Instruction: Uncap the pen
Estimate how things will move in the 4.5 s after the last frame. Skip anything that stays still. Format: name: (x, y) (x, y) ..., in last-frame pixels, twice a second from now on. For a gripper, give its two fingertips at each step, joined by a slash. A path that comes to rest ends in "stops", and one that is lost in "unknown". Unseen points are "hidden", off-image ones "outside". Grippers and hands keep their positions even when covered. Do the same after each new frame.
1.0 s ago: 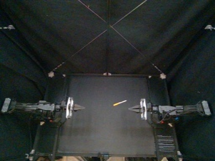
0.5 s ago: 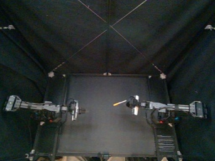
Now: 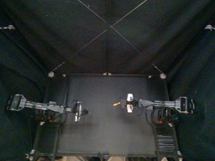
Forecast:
white pen: (121, 103) (121, 103) (118, 103) (115, 103) (110, 106) (106, 107) (105, 107) (105, 107) (105, 107) (109, 106)
orange pen cap: (116, 104) (116, 104) (113, 103) (109, 103) (104, 106) (100, 108) (99, 108) (97, 108) (95, 108) (93, 107)
robot's left gripper: (89, 114)/(89, 114) (89, 114)/(89, 114) (89, 114)/(89, 114) (90, 110)/(90, 114) (91, 105)/(91, 112) (97, 105)/(98, 112) (100, 104)/(101, 110) (99, 105)/(99, 109) (97, 105)/(97, 108) (94, 105)/(95, 108)
robot's right gripper: (125, 107)/(125, 104) (124, 108)/(125, 102) (126, 107)/(127, 102) (124, 105)/(124, 103) (114, 109)/(114, 107) (110, 111)/(110, 109) (109, 111)/(109, 109) (109, 111)/(109, 109) (109, 111)/(109, 108) (113, 109)/(113, 107)

